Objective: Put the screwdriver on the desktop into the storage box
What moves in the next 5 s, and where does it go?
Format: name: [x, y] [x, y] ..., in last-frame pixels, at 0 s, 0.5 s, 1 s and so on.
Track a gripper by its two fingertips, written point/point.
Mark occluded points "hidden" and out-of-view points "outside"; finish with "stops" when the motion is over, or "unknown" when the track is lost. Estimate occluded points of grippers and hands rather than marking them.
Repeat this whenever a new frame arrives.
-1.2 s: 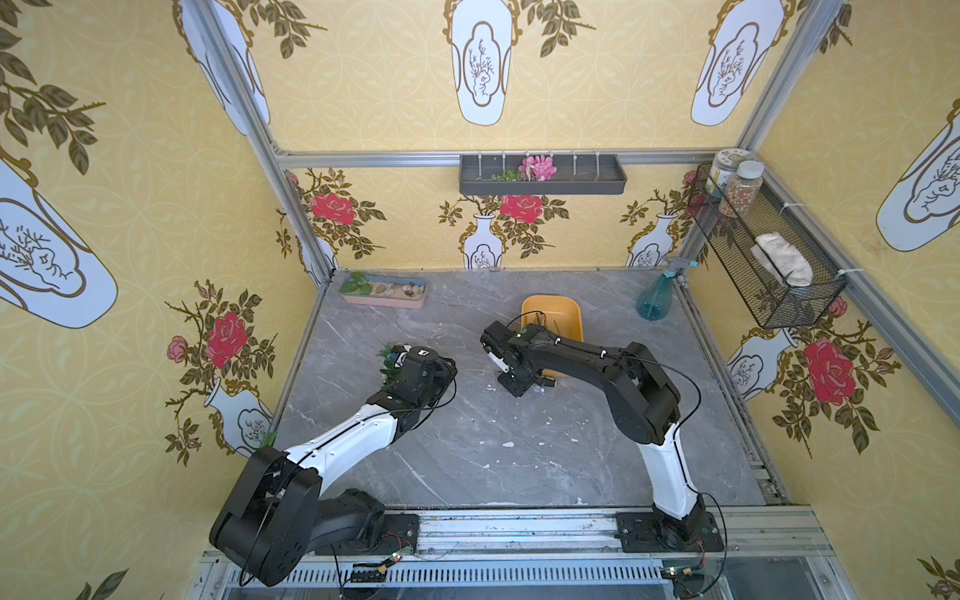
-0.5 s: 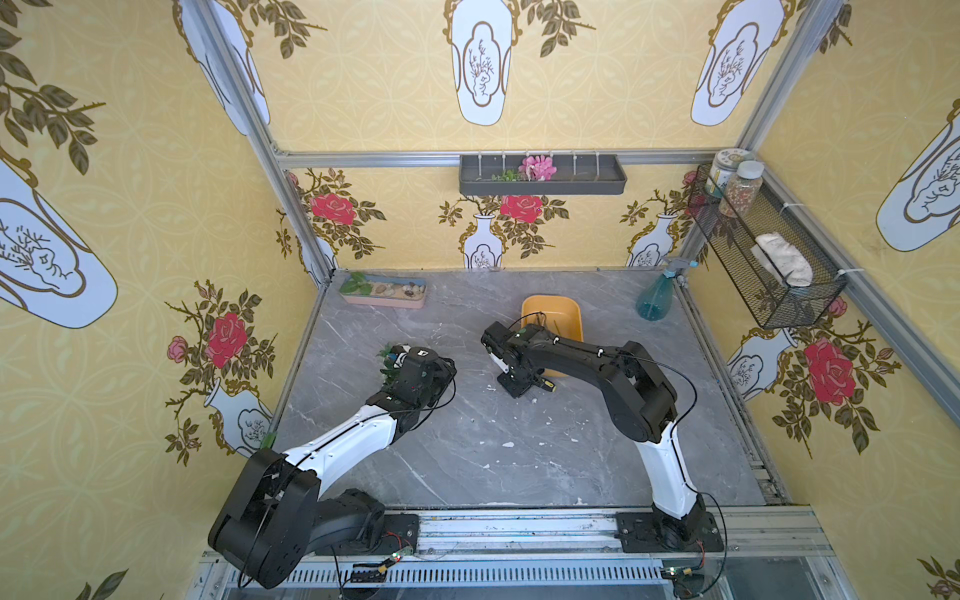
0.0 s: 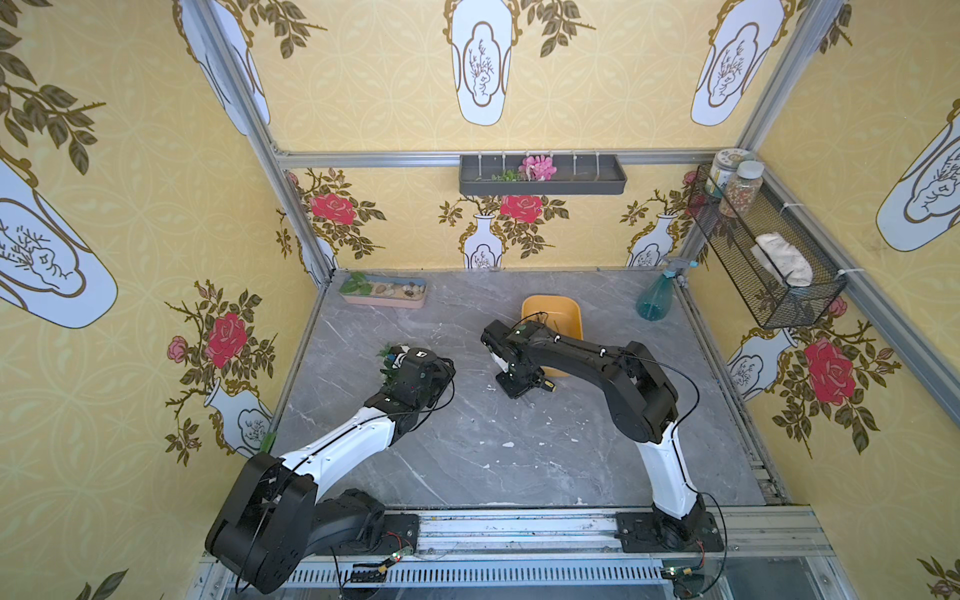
yellow storage box: [552, 334] [552, 334] [552, 334] [552, 334] [553, 336] [572, 346] stops
robot's left gripper: [443, 374]/[451, 361] [445, 374]/[453, 361] [457, 378]/[465, 364] [471, 383]/[478, 369] [484, 389]/[491, 375] [516, 394]/[523, 380] [521, 385]/[531, 371] [525, 382]/[534, 370] [527, 381]/[531, 376] [514, 390]/[518, 386] [520, 364]/[526, 361]
robot's right gripper: [517, 392]/[521, 389] [545, 343]/[550, 343] [548, 343]/[562, 345] [572, 344]/[592, 345] [578, 354]/[581, 354] [603, 367]/[606, 367] [609, 358]/[637, 364] [615, 361]/[644, 368] stops

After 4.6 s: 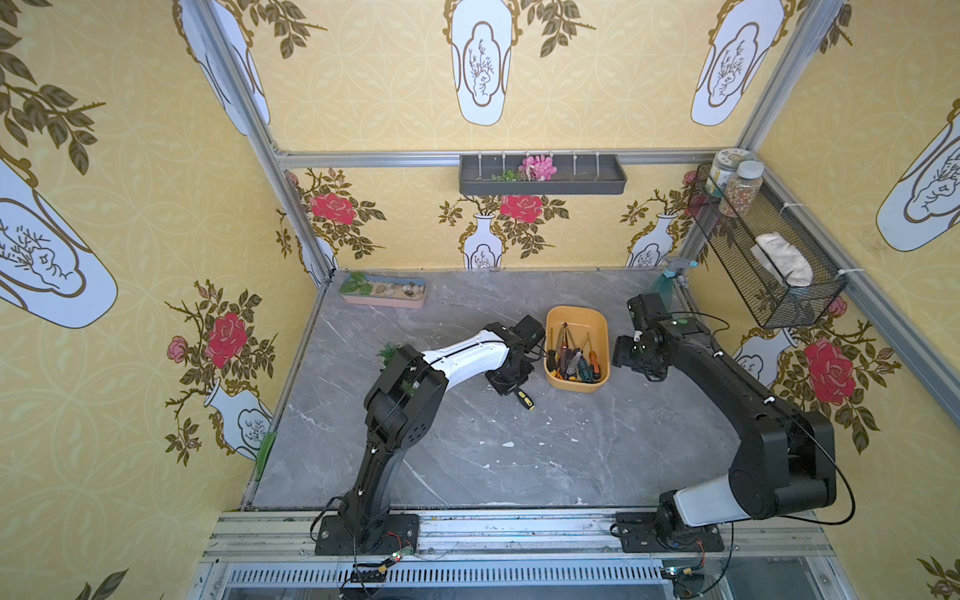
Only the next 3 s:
black and yellow screwdriver: [516, 388] [537, 360] [585, 345] [591, 358] stops
robot's left gripper: [511, 388]/[515, 384] [533, 352]/[538, 349] [586, 334]/[590, 333] [591, 352]/[596, 350] [588, 332]/[603, 330] [513, 320]/[535, 316] [388, 350]/[424, 332]
robot's right gripper: [618, 360]/[646, 368] [620, 357]/[648, 364] [630, 364]/[660, 372] [633, 369]/[662, 378] [634, 369]/[665, 379] [624, 362]/[663, 374] [617, 376]/[654, 379]

